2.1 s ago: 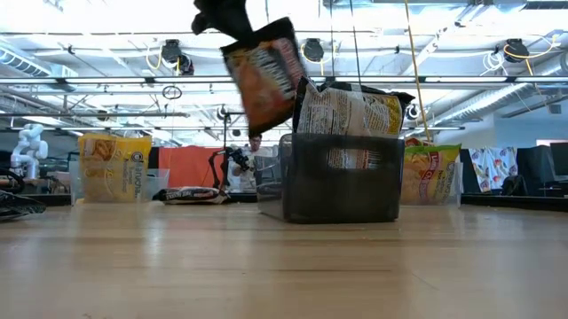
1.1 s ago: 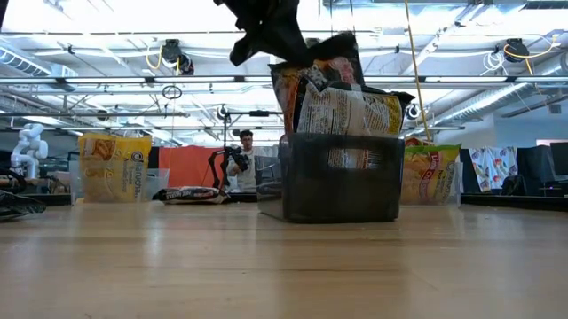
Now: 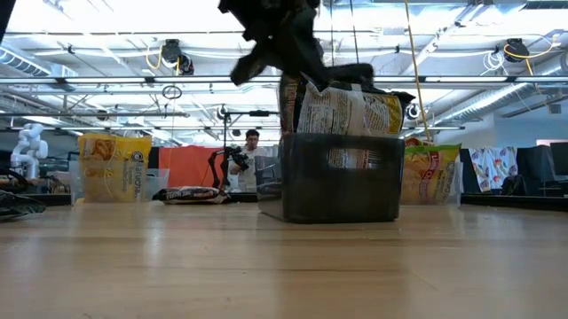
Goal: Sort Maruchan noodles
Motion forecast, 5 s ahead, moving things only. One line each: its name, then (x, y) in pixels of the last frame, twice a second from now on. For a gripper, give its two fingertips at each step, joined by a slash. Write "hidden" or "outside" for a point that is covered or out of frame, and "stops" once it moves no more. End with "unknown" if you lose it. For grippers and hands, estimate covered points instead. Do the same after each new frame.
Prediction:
black and orange noodle packet: (327, 122) (329, 129) (332, 136) (336, 141) stops
robot's left gripper: (324, 87)/(324, 87) (328, 91)/(329, 89) (330, 89)/(332, 86) (338, 63)/(340, 60) (299, 25)/(300, 23) (140, 34)/(140, 32) (101, 13)/(100, 10) outside outside (86, 25)/(86, 23) (117, 59)/(118, 58)

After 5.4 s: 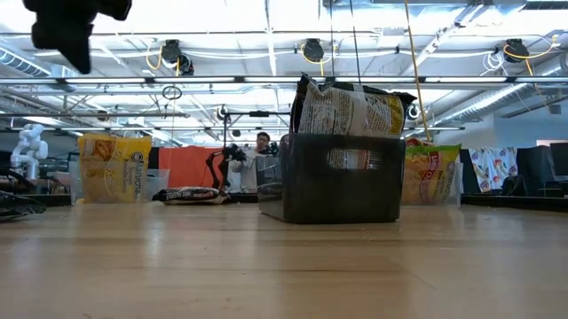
robot's left gripper: (86, 74)/(87, 72) (58, 82)/(58, 80) (49, 82)/(48, 80) (38, 113)/(36, 109) (38, 145)/(39, 144) (19, 179)/(17, 181) (14, 200)/(11, 202) (28, 195)/(27, 197) (54, 182)/(56, 183) (66, 185)/(69, 185) (51, 183)/(55, 184)

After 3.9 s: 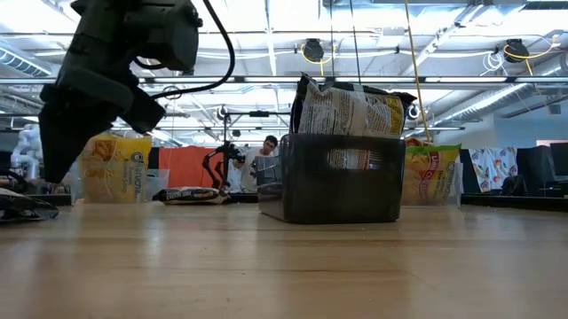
black and orange noodle packet: (15, 207) (15, 207) (15, 207) (15, 207) (15, 207) (13, 208) (8, 209) (12, 209) (7, 209) (19, 199) (47, 182)
robot's left gripper: (47, 180)/(48, 180) (66, 185)/(69, 185) (57, 183)/(61, 184) (27, 195)/(32, 196) (48, 199)/(51, 199) (51, 199)/(55, 200) (43, 203)/(46, 204) (34, 215)/(39, 216) (13, 220)/(18, 221) (6, 224)/(6, 224) (67, 192)/(67, 192)

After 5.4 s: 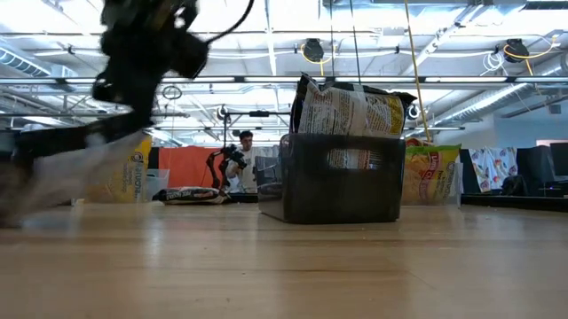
black and orange noodle packet: (69, 168) (142, 125) (214, 81) (280, 50) (320, 68) (360, 87) (377, 93) (352, 114) (333, 133) (344, 140) (349, 142)
dark plastic bin: (331, 178) (331, 178) (331, 178) (331, 178) (331, 178) (332, 178) (332, 178) (333, 178) (333, 178) (346, 179) (354, 179)
robot's left gripper: (142, 124)/(142, 124) (204, 59)/(204, 59) (241, 22)/(241, 22) outside (322, 17)/(322, 17) (354, 42)/(354, 42) (357, 42)/(357, 42) (343, 53)/(343, 53) (319, 82)/(319, 82) (347, 75)/(347, 75) (344, 93)/(344, 93)

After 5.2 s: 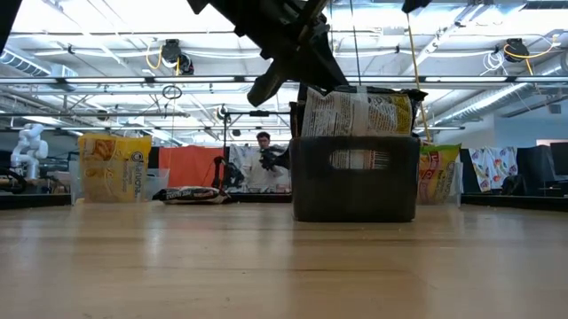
black and orange noodle packet: (346, 142) (346, 142) (337, 139) (337, 137) (337, 136) (338, 132) (338, 129) stops
robot's left gripper: (346, 91)/(346, 91) (346, 90)/(346, 90) (354, 79)/(354, 79) (357, 73)/(357, 73) (357, 75)/(357, 75) (356, 75)/(357, 75) (361, 67)/(361, 67) stops
robot's right gripper: (411, 5)/(405, 12) (423, 34)/(415, 43) (419, 70)/(407, 79) (421, 126)/(411, 130) (445, 125)/(434, 130) (433, 126)/(422, 128) (430, 128)/(420, 128) (433, 147)/(423, 145) (426, 123)/(418, 122) (408, 102)/(402, 104) (406, 119)/(400, 120)

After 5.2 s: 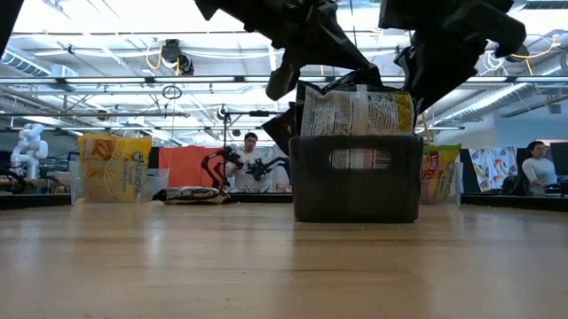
black and orange noodle packet: (335, 125) (334, 124) (333, 122) (330, 121) (331, 117) (332, 113) (333, 109) (336, 106) (340, 106) stops
robot's left gripper: (363, 65)/(363, 65) (363, 65)/(363, 65) (363, 64)/(363, 64) (363, 63)/(364, 63) (363, 63)/(363, 63) (363, 63)/(363, 63) (373, 47)/(373, 47) (375, 44)/(375, 44) stops
robot's right gripper: (402, 121)/(399, 122) (403, 130)/(400, 130) (406, 141)/(406, 141) (404, 136)/(399, 136) (397, 132)/(388, 132) (400, 135)/(393, 133) (406, 131)/(399, 129) (418, 136)/(409, 135) (422, 136)/(412, 136) (417, 134)/(413, 135) (414, 135)/(414, 135)

